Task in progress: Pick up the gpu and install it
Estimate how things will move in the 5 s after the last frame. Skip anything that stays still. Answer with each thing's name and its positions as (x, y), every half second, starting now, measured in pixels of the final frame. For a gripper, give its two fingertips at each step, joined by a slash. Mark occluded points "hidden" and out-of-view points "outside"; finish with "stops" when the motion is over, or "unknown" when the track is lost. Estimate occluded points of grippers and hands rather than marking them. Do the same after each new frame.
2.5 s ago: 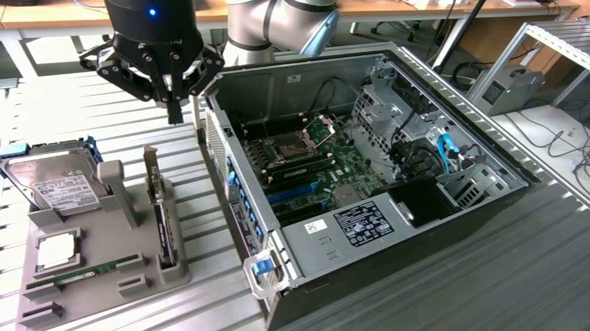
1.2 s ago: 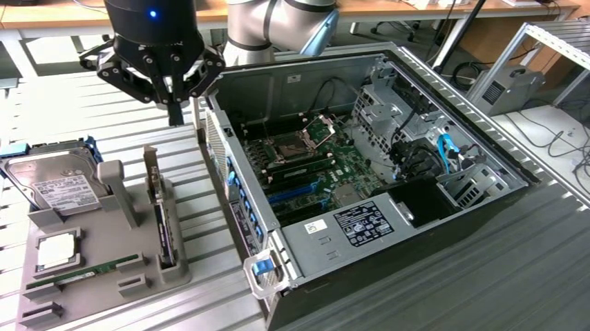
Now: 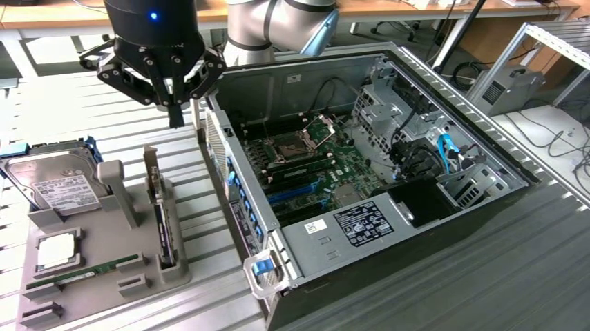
gripper: (178, 122)/(177, 122) (178, 123)/(177, 123) (178, 124)/(178, 124) (178, 124)/(178, 125) (178, 125)/(178, 125) (179, 127)/(179, 127) (181, 134)/(181, 134) (183, 141)/(183, 141) stops

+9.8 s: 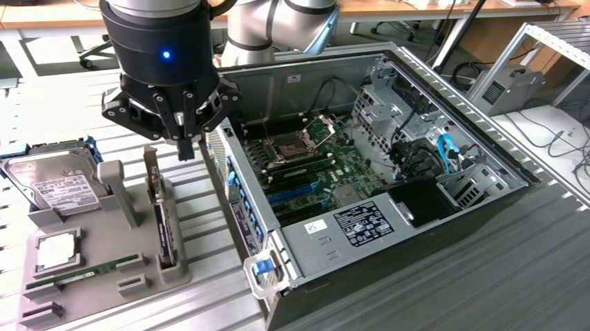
gripper: (188, 154)/(187, 154) (188, 155)/(187, 156) (189, 157)/(188, 157) (189, 160)/(189, 160) (190, 160)/(189, 160) (190, 160)/(189, 160) (192, 160)/(187, 161) (200, 158)/(178, 162) stops

